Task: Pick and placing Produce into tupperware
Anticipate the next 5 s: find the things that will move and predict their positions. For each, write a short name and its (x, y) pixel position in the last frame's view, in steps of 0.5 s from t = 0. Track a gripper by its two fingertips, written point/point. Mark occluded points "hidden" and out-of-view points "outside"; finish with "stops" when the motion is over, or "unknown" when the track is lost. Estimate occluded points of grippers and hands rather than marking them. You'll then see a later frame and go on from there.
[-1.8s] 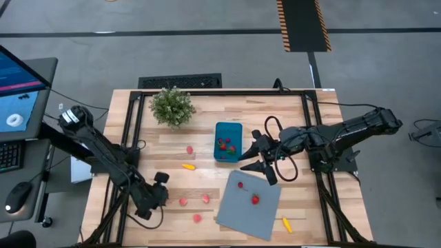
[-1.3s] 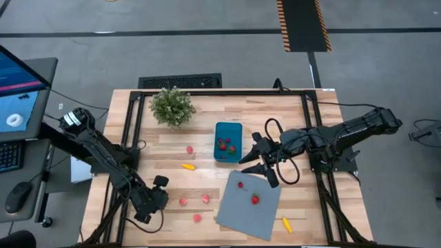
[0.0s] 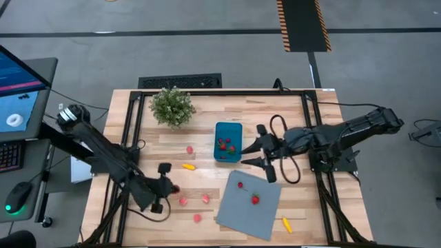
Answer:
red strawberry: (175, 189) (164, 162) (154, 135) (147, 120) (148, 122) (150, 131) (143, 147) (114, 176) (117, 171) (136, 134) (157, 116)
robot's left gripper: (180, 191)/(180, 191) (161, 152)/(161, 152) (149, 121)/(149, 121) (145, 113)/(145, 113) (146, 114)/(146, 114) (149, 126)/(149, 126) (144, 144)/(144, 144) (109, 172)/(109, 172) (94, 184)/(94, 184) (133, 119)/(133, 119) (157, 112)/(157, 112)
robot's right gripper: (242, 162)/(240, 153) (272, 145)/(271, 136) (283, 137)/(285, 131) (281, 139)/(283, 133) stops

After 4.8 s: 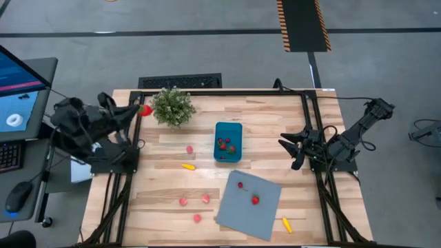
red strawberry: (145, 110) (172, 122) (199, 133) (221, 142) hidden hidden hidden hidden hidden (228, 138) (228, 138)
robot's left gripper: (141, 106)/(141, 106) (183, 120)/(183, 120) (213, 126)/(213, 126) (228, 138)/(228, 138) (228, 138)/(228, 138) (230, 134)/(230, 134) (232, 132)/(233, 137) (234, 131)/(233, 136) (205, 120)/(205, 127) (173, 134)/(172, 140) (172, 145)/(170, 151)
robot's right gripper: (278, 140)/(281, 134) (279, 140)/(281, 134) (277, 142)/(280, 136) (276, 143)/(278, 137) (276, 143)/(278, 137) (276, 143)/(278, 137) (275, 144)/(277, 138) (273, 144)/(276, 138) (273, 143)/(276, 137) (273, 144)/(275, 138) (269, 149)/(271, 143)

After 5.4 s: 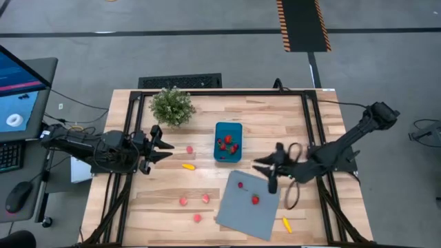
dark red cherry: (240, 185) (240, 185) (240, 185) hidden hidden hidden hidden hidden hidden (244, 160) (269, 153)
robot's right gripper: (252, 166)/(254, 160) (245, 189)/(246, 184) (245, 193)/(247, 188) (241, 193)/(243, 189) (244, 192)/(246, 188) (243, 188)/(245, 184) (242, 193)/(244, 188) (244, 190)/(244, 190) (236, 187)/(236, 187) (244, 165)/(244, 165) (266, 159)/(266, 159)

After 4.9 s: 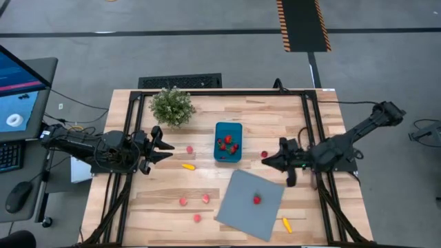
dark red cherry: (264, 154) (290, 147) (317, 131) (303, 111) (281, 115) (263, 126) (251, 126) (241, 127) (230, 135) (226, 135) (222, 141)
robot's right gripper: (262, 161)/(262, 161) (285, 158)/(285, 158) (313, 137)/(313, 137) (295, 112)/(295, 112) (278, 115)/(279, 115) (264, 125)/(264, 125) (251, 126)/(251, 126) (239, 131)/(239, 131) (233, 142)/(233, 142) (229, 140)/(229, 140) (225, 138)/(226, 137)

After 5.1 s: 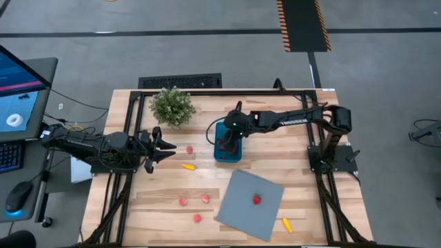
robot's left gripper: (177, 148)/(176, 152) (177, 148)/(176, 152) (176, 146)/(175, 151) (177, 149)/(176, 154) (191, 159)/(190, 164) (217, 172)/(215, 177) (237, 182)/(235, 187) (225, 186)/(223, 189) (203, 194)/(200, 199) (204, 193)/(201, 200) (208, 196)/(205, 203)
robot's right gripper: (225, 138)/(225, 136) (220, 139)/(221, 137) (242, 143)/(243, 141) (265, 158)/(264, 156) (285, 169)/(284, 167) (294, 178)/(292, 176) (296, 185)/(295, 182) (295, 187)/(293, 184) (293, 186)/(292, 183) (289, 188)/(287, 186) (289, 187)/(287, 185)

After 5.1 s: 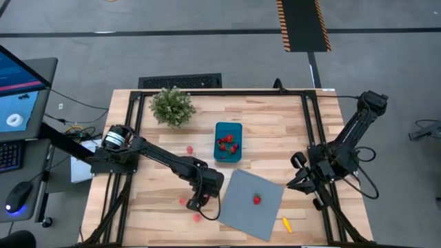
small pink peach: (205, 198) hidden hidden hidden (209, 192) (194, 154) (169, 141) (160, 137) (160, 132) (158, 123) (155, 114)
robot's left gripper: (208, 196)/(205, 203) (209, 197)/(205, 204) (204, 199)/(201, 206) (204, 198)/(202, 203) (215, 189)/(213, 194) (198, 152)/(197, 158) (172, 138)/(171, 144) (164, 135)/(163, 141) (164, 129)/(164, 135) (163, 121)/(164, 125) (156, 109)/(156, 109)
robot's right gripper: (289, 187)/(287, 185) (289, 187)/(287, 185) (289, 187)/(288, 185) (289, 187)/(288, 184) (288, 183)/(287, 180) (285, 174)/(284, 172) (284, 151)/(284, 149) (296, 138)/(296, 136) (293, 132)/(293, 130) (289, 127)/(290, 126) (288, 128)/(289, 127)

